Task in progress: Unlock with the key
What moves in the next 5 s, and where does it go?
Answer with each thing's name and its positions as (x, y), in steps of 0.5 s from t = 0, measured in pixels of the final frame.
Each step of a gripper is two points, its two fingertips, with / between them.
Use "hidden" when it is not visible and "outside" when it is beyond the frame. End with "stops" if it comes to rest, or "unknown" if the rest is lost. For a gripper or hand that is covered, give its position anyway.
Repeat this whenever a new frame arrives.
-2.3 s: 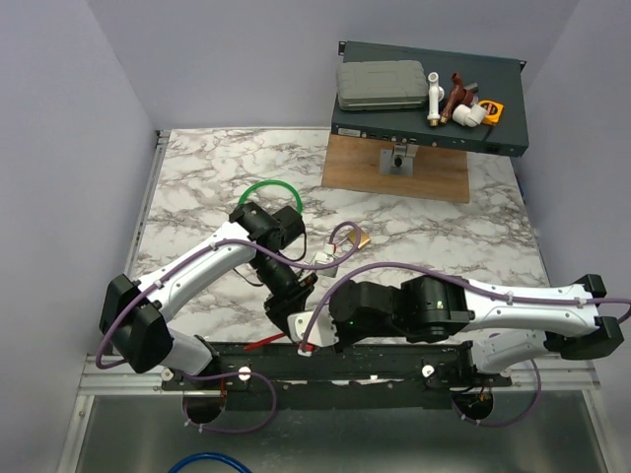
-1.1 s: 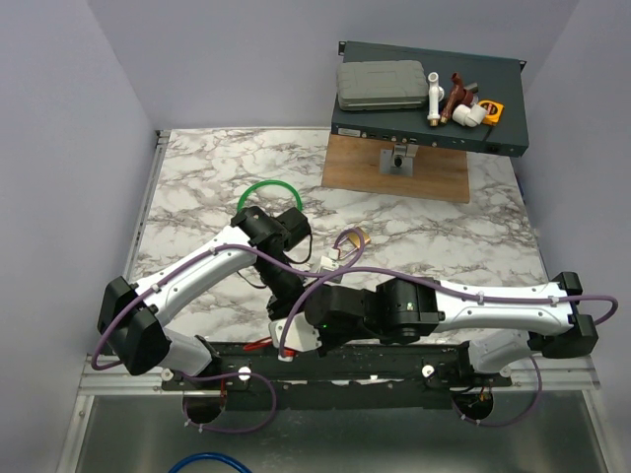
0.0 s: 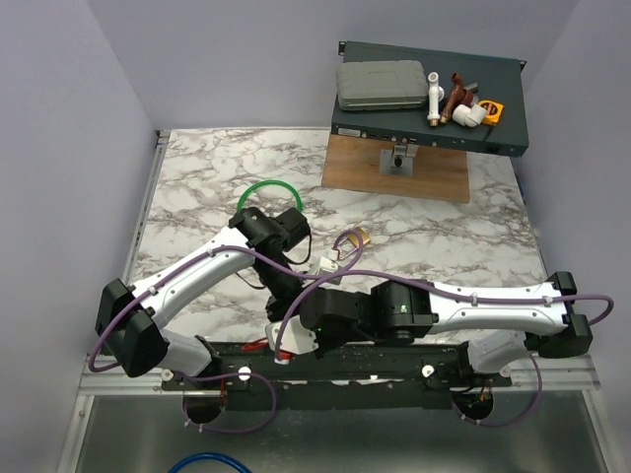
robot's left gripper: (300, 336)/(299, 344) (300, 336)/(298, 343) (300, 336)/(298, 343) (298, 337)/(296, 345) (296, 342)/(294, 349) (295, 344)/(292, 352) stops
robot's right gripper: (317, 322)/(317, 322) (315, 326)/(315, 326) (316, 325)/(316, 325) (322, 324)/(322, 324) (321, 330)/(321, 330) (317, 336)/(317, 336) (315, 341)/(315, 341) (311, 340)/(311, 340) stops

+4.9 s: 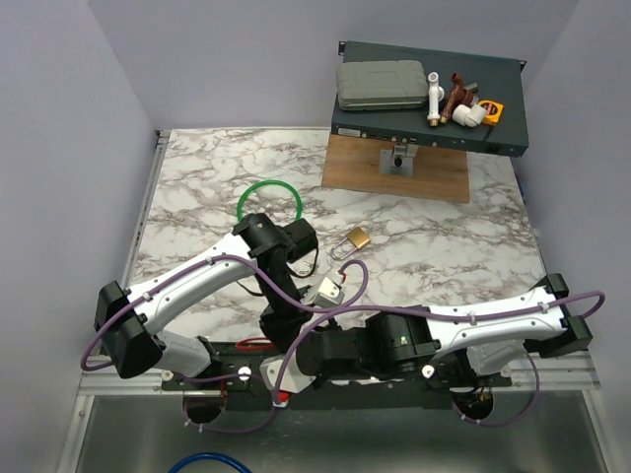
red cable padlock with key: (272, 344) (271, 346) (271, 345) (270, 343) (269, 341) (270, 340) (272, 339) (276, 336) (276, 334) (273, 331) (271, 323)
robot's left gripper: (294, 347)/(289, 355) (293, 348)/(289, 356) (293, 347)/(290, 355) (293, 341)/(292, 349) (294, 340)/(292, 348) (294, 339)/(291, 347) (295, 339)/(292, 346) (297, 337)/(293, 346) (298, 334)/(292, 344) (297, 336)/(291, 346) (292, 279)/(277, 328)
robot's right gripper: (309, 339)/(309, 339) (308, 339)/(308, 339) (308, 339)/(308, 339) (307, 337)/(307, 337) (306, 337)/(306, 337) (302, 336)/(302, 336) (307, 350)/(298, 326) (311, 351)/(303, 326) (302, 342)/(298, 315) (290, 334)/(289, 331) (286, 324)/(285, 319)

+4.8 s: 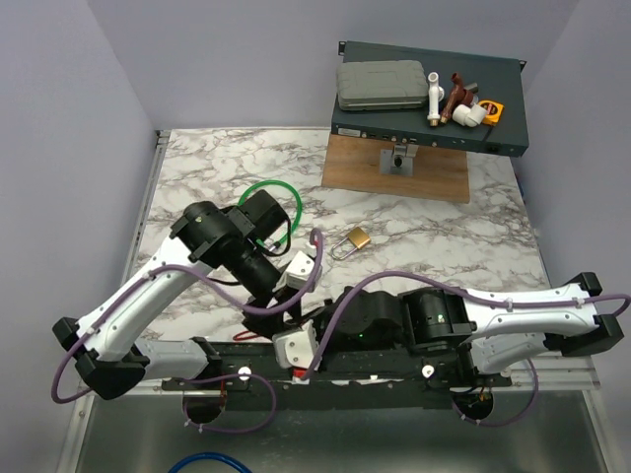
red cable padlock with key: (270, 330) (269, 314) (256, 296) (246, 296) (242, 297) (237, 297) (244, 302) (250, 304) stops
robot's left gripper: (299, 323)/(287, 346) (254, 238)/(263, 293) (272, 258)/(278, 308) (276, 277)/(278, 312) (277, 288)/(278, 305) (276, 294)/(277, 304) (276, 302)/(276, 303) (275, 308)/(275, 309) stops
robot's right gripper: (286, 330)/(285, 326) (286, 317)/(286, 311) (274, 294)/(274, 288) (273, 294)/(273, 288) (264, 297)/(264, 291) (265, 300)/(265, 293) (254, 303)/(256, 276) (299, 290)/(301, 273) (278, 302)/(278, 296) (273, 294)/(273, 290) (272, 290)/(272, 290)

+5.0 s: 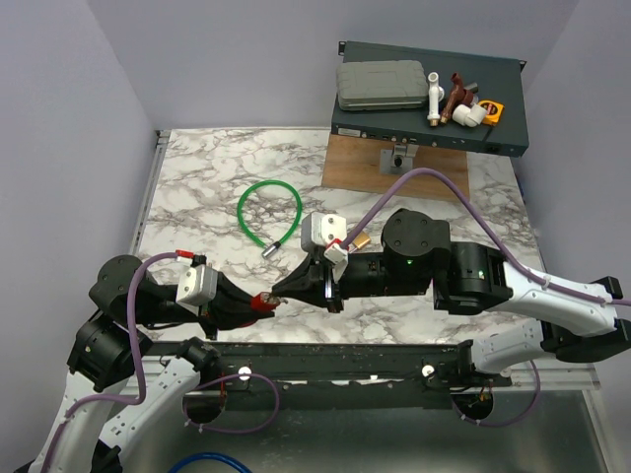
red cable padlock with key: (250, 307) (250, 306) (246, 307) (246, 303) (240, 294) hidden (273, 279) (291, 270) (292, 268) (288, 266) (287, 266)
robot's left gripper: (276, 309)/(276, 310) (276, 307)/(276, 308) (272, 307)/(272, 308) (273, 304)/(273, 305) (259, 296)/(259, 297) (230, 288)/(230, 289) (245, 282)/(245, 284) (251, 299)/(253, 305) (242, 269)/(253, 296) stops
robot's right gripper: (272, 290)/(272, 290) (271, 291)/(271, 291) (262, 295)/(262, 295) (278, 308)/(286, 272) (303, 298)/(325, 258) (291, 242)/(318, 216) (304, 249)/(327, 230) (298, 279)/(319, 258) (292, 294)/(312, 276) (286, 295)/(303, 279) (294, 287)/(302, 280)

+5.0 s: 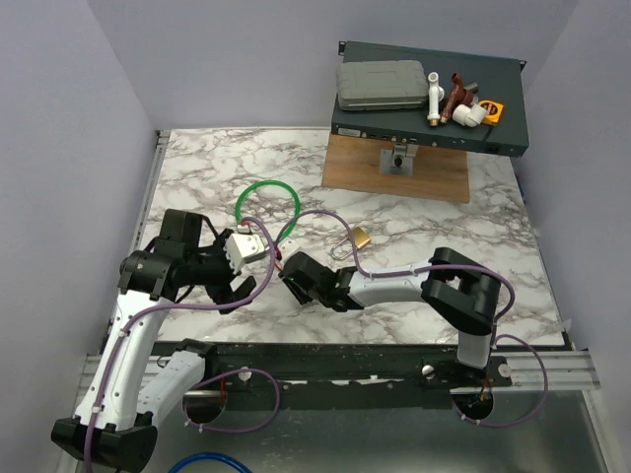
red cable padlock with key: (287, 266) (289, 248) (288, 255) (276, 287) (267, 292) (257, 296) (253, 293) (253, 290) (253, 290) (251, 286) (246, 277)
robot's left gripper: (238, 268)/(252, 299) (237, 260)/(250, 293) (238, 241)/(251, 283) (260, 243)/(265, 288) (280, 266)/(278, 307) (280, 285)/(277, 322) (277, 303)/(276, 315) (273, 303)/(272, 316) (269, 302)/(267, 316) (267, 295)/(266, 310) (264, 273)/(265, 288)
robot's right gripper: (295, 287)/(302, 280) (300, 270)/(307, 261) (307, 278)/(312, 265) (307, 303)/(309, 290) (293, 307)/(293, 296) (289, 302)/(288, 293) (283, 302)/(282, 293) (278, 305)/(277, 294) (299, 297)/(308, 267) (302, 303)/(309, 279) (281, 290)/(286, 277)

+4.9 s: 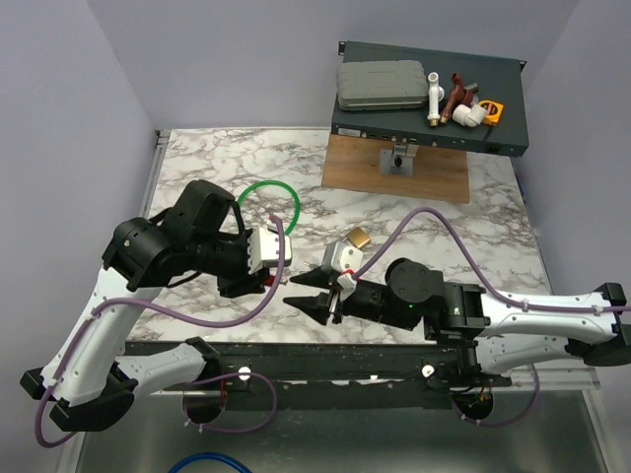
red cable padlock with key: (246, 278) (245, 276) (244, 277) (244, 284) (245, 287) (246, 286) (244, 288) (239, 292) stops
robot's left gripper: (265, 275)/(265, 290) (264, 274)/(265, 288) (264, 278)/(265, 293) (263, 265)/(262, 313) (264, 280)/(261, 309) (261, 284)/(259, 300) (258, 269)/(255, 305) (257, 287)/(253, 303) (261, 283)/(254, 321) (261, 294)/(260, 303) (258, 298)/(258, 305)
robot's right gripper: (283, 295)/(289, 278) (273, 287)/(282, 262) (265, 287)/(267, 280) (267, 291)/(268, 286) (265, 293)/(266, 287) (263, 290)/(264, 284) (261, 291)/(262, 285) (262, 297)/(263, 291) (266, 301)/(267, 295) (261, 301)/(261, 295) (257, 304)/(257, 298)

